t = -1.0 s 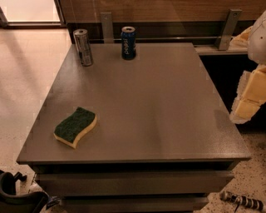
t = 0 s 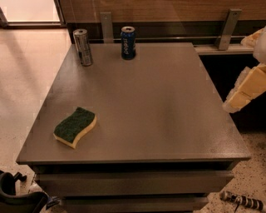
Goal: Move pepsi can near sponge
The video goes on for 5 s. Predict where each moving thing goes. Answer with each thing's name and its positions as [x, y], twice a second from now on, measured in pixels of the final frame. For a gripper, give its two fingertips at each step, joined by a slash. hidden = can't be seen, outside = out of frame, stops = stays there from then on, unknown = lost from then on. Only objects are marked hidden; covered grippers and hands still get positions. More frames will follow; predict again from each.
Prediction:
robot gripper: [227, 108]/[242, 42] [207, 84]/[236, 34] [186, 62]/[223, 22] [168, 45]/[208, 11] [162, 40]/[201, 9] [156, 39]/[194, 11] [145, 38]/[179, 15] [134, 38]/[166, 18] [125, 40]/[155, 22] [120, 44]/[147, 27] [117, 45]/[140, 32]

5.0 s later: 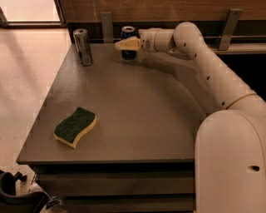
blue pepsi can: [128, 43] [128, 43] [128, 44] [129, 41] [130, 37] [135, 31] [138, 33] [135, 50] [127, 84] [124, 103] [123, 110]
robot gripper: [117, 45]/[140, 32] [118, 42]/[129, 34] [118, 41]/[126, 35] [119, 39]/[126, 32] [120, 37]/[126, 29] [124, 30]/[131, 22] [126, 34]/[132, 23] [123, 51]/[130, 38] [114, 88]/[122, 71] [112, 108]/[120, 89] [111, 115]/[119, 96]

